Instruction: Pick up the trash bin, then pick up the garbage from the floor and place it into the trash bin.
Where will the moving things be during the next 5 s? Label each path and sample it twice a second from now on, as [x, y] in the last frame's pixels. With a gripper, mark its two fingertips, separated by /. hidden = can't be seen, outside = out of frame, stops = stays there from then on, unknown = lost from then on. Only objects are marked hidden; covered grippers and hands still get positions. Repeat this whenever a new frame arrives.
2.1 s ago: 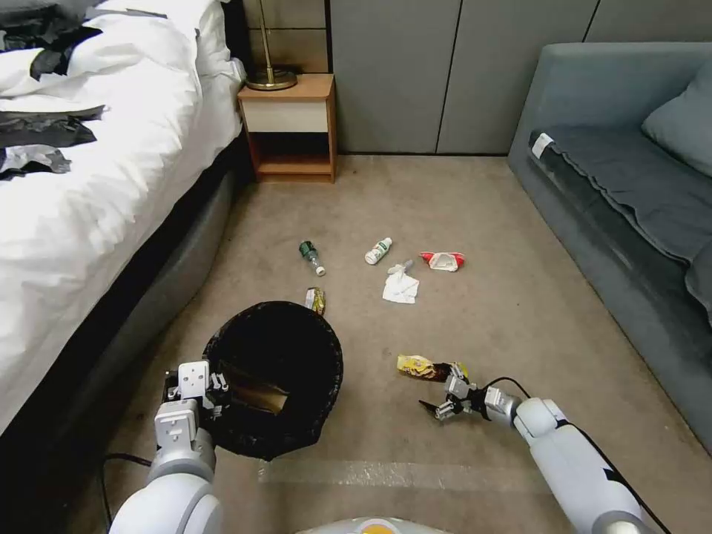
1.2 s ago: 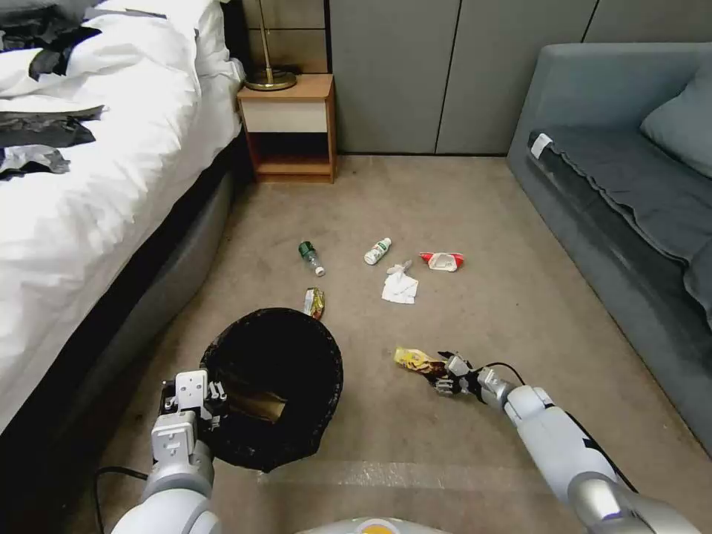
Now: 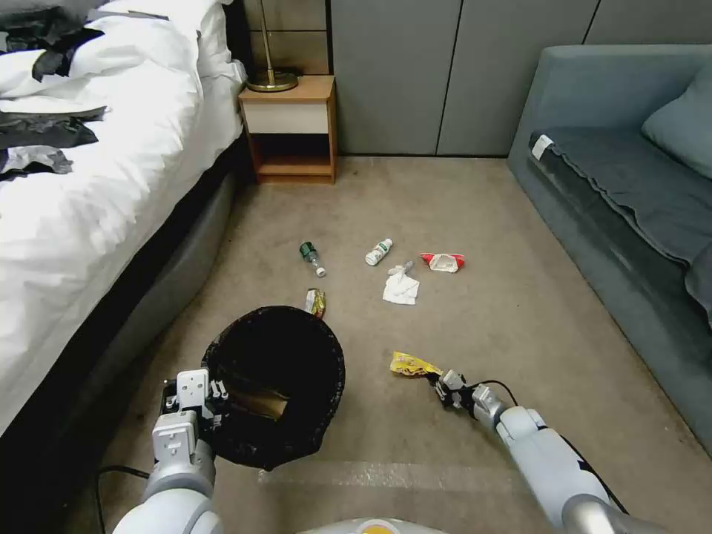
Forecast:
black trash bin: [274, 387] [277, 384] [280, 381] [283, 380] [285, 382] [285, 381] [284, 376] [283, 370] [278, 366] stops
yellow snack bag: [423, 368] [384, 325] [345, 281] [280, 360] [288, 358] [286, 370] [281, 382] [282, 376] [278, 373] stops
white tissue: [400, 287] [400, 287] [400, 287] [400, 287] [400, 287] [400, 287] [400, 287] [400, 287] [400, 290] [401, 307] [404, 333]
crushed red paper cup: [443, 261] [443, 261] [443, 261] [443, 261] [443, 261] [443, 261] [443, 261] [443, 261] [443, 263] [445, 277] [451, 299]
small clear plastic wrapper: [400, 267] [400, 267] [400, 267] [400, 267] [400, 267] [400, 267] [400, 267] [400, 267] [400, 269] [401, 284] [404, 306]
small white bottle: [378, 250] [378, 250] [378, 250] [378, 250] [378, 250] [378, 250] [378, 250] [378, 250] [378, 253] [378, 266] [379, 287]
robot's left gripper: [210, 365]/[210, 365] [211, 362]/[212, 362] [218, 357]/[219, 357] [221, 357]/[222, 357] [225, 358]/[225, 358] [225, 357]/[225, 357] [223, 351]/[223, 351] [219, 347]/[219, 347] [216, 344]/[216, 344] stops
robot's right gripper: [428, 379]/[428, 379] [418, 321]/[417, 321] [342, 307]/[342, 308] [290, 375]/[290, 375] [292, 358]/[282, 370] [320, 344]/[287, 383] [373, 288]/[318, 328] [494, 308]/[429, 316] [493, 321]/[431, 328] [486, 316]/[424, 325] [478, 314]/[418, 324]

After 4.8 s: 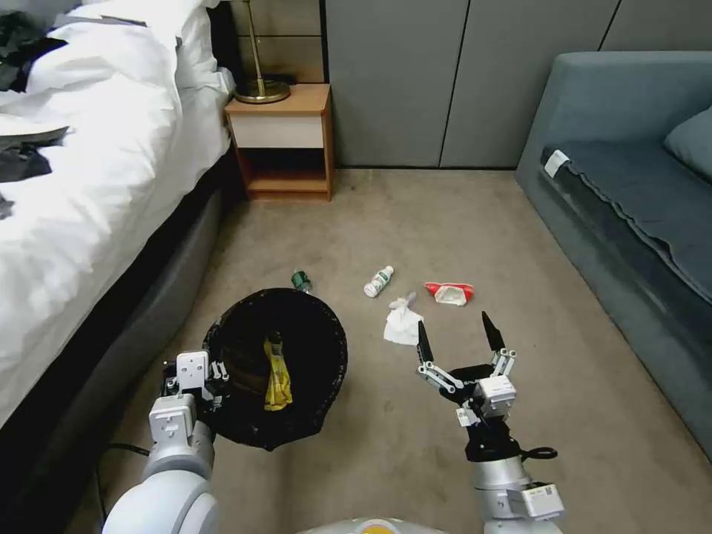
black trash bin: [276, 367] [275, 366] [275, 369] [276, 372] [277, 375] [276, 378] [275, 380] [275, 384] [277, 380] [281, 378] [287, 380]
yellow snack bag: [276, 373] [276, 372] [276, 375] [277, 378] [277, 382] [276, 384] [274, 387] [274, 390] [277, 386] [281, 384] [286, 385]
white tissue: [403, 326] [405, 343] [406, 346] [406, 346] [406, 346] [406, 346] [409, 343] [413, 340] [405, 329] [368, 312] [291, 348]
crushed red paper cup: [449, 294] [454, 307] stops
small clear plastic wrapper: [403, 300] [405, 314] stops
small white bottle: [378, 281] [380, 294] stops
robot's left gripper: [212, 345]/[212, 345] [211, 344]/[212, 344] [212, 347]/[213, 347] [212, 350]/[212, 350] [214, 354]/[215, 354] [214, 356]/[214, 356] [212, 358]/[212, 358] [211, 363]/[212, 363] [215, 357]/[215, 357] [222, 356]/[222, 356] [229, 354]/[229, 354]
robot's right gripper: [482, 315]/[421, 324] [474, 312]/[414, 324] [451, 306]/[401, 316] [438, 342]/[401, 347] [443, 350]/[409, 355] [426, 342]/[393, 350] [417, 353]/[397, 358] [412, 348]/[412, 348] [409, 350]/[409, 350] [368, 308]/[368, 308] [290, 372]/[290, 372]

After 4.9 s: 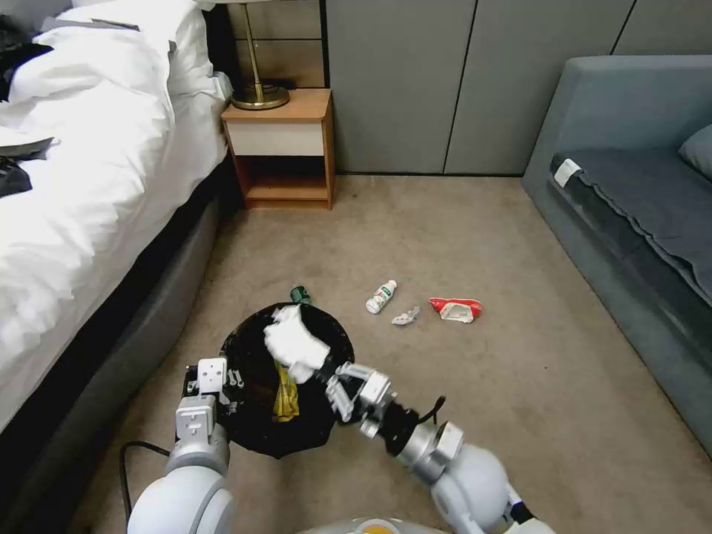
yellow snack bag: [285, 385] [289, 386] [289, 383] [289, 379] [288, 375] stops
white tissue: [295, 343] [277, 368] [300, 394] [300, 390] [299, 387] stops
crushed red paper cup: [455, 309] [455, 309] [455, 309] [455, 309] [455, 309] [455, 309] [458, 323] [463, 347] [469, 373] [473, 385] [473, 385]
small clear plastic wrapper: [406, 317] [406, 317] [406, 317] [406, 317] [406, 317] [406, 317] [407, 332] [408, 356] [411, 384] [413, 396] [413, 396]
small white bottle: [380, 297] [380, 297] [380, 297] [380, 297] [380, 297] [380, 297] [380, 310] [380, 333] [381, 358] [382, 368] [382, 368]
robot's right gripper: [299, 365]/[298, 365] [289, 379]/[288, 381] [305, 363]/[283, 391] [331, 356]/[293, 396] [417, 285]/[362, 304] [503, 323]/[445, 328] [515, 325]/[457, 329] [515, 319]/[457, 323] [507, 313]/[450, 320] [507, 297]/[450, 308] [493, 295]/[448, 316]

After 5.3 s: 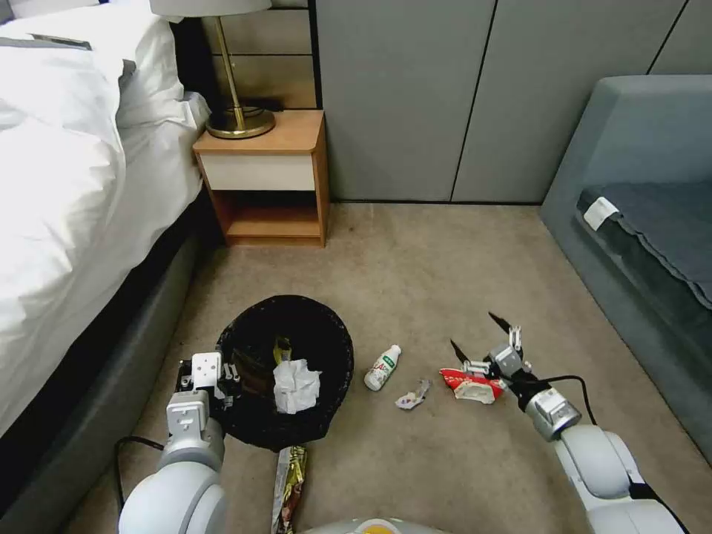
black trash bin: [284, 373] [284, 373] [284, 374] [283, 375] [282, 374] [281, 374] [284, 373] [288, 375] [294, 378] stops
yellow snack bag: [285, 374] [285, 374] [285, 376] [284, 376] [283, 375] [283, 374] [285, 373] [289, 376] hidden [298, 379] [297, 375]
crushed red paper cup: [473, 385] [473, 385] [473, 385] [472, 385] [474, 385] [476, 386] [461, 333] [361, 322] [303, 350] [290, 379] [288, 387]
robot's left gripper: [224, 348]/[224, 348] [224, 349]/[224, 349] [224, 350]/[224, 350] [223, 351]/[223, 351] [221, 352]/[221, 352] [222, 349]/[222, 349] [223, 349]/[224, 349] [229, 352]/[229, 352] [234, 354]/[235, 353] stops
robot's right gripper: [489, 320]/[454, 347] [485, 352]/[456, 380] [490, 359]/[462, 386] [481, 369]/[457, 394] [464, 381]/[453, 392] [460, 381]/[460, 381] [451, 324]/[450, 324] [348, 313]/[347, 313] [284, 361]/[284, 361] [293, 349]/[277, 367] [314, 343]/[276, 387]

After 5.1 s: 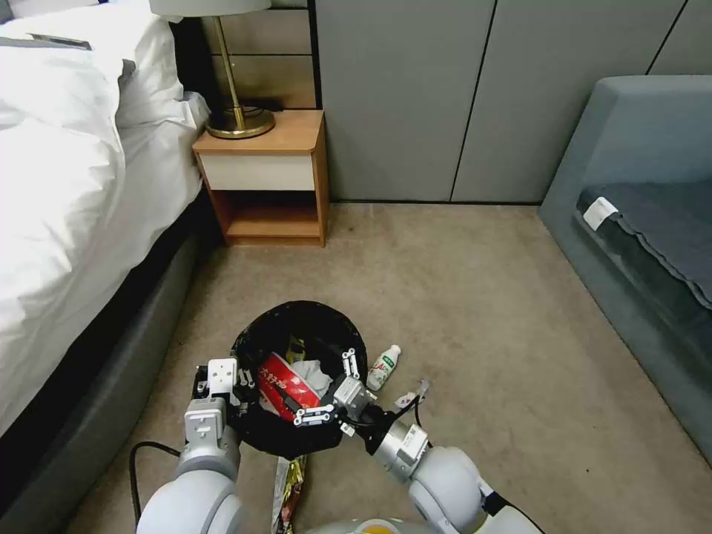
small clear plastic wrapper: [413, 396] [413, 396] [413, 396] [413, 396] [413, 396] [413, 396] [415, 401] [421, 398] [407, 343] [364, 332] [304, 358]
robot's right gripper: [318, 340]/[277, 386] [423, 257]/[363, 287] [492, 295]/[432, 303] [453, 350]/[410, 349] [445, 388]/[407, 385] [440, 380]/[404, 377] [429, 401]/[411, 399] [426, 398]/[425, 398] [419, 349]/[419, 349] [327, 334]/[327, 334] [300, 352]/[300, 353]

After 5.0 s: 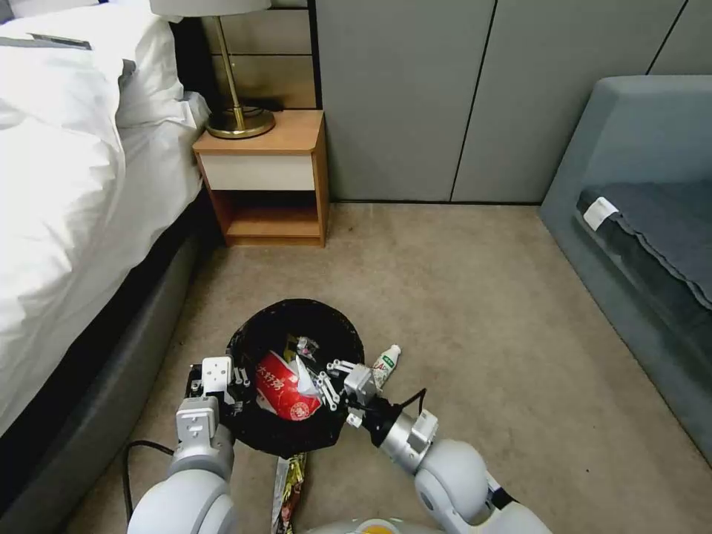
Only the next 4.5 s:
small clear plastic wrapper: [304, 358] [303, 362] [305, 397] [301, 393] [296, 387] [296, 389] [298, 392] [299, 396] [296, 400] [296, 401]
robot's right gripper: [300, 352]/[300, 353] [312, 328]/[290, 349] [325, 328]/[284, 364] [392, 266]/[334, 298] [471, 316]/[409, 327] [448, 325]/[399, 325] [414, 365]/[376, 361] [412, 364]/[376, 360] [398, 371]/[366, 367] [388, 373]/[373, 372]

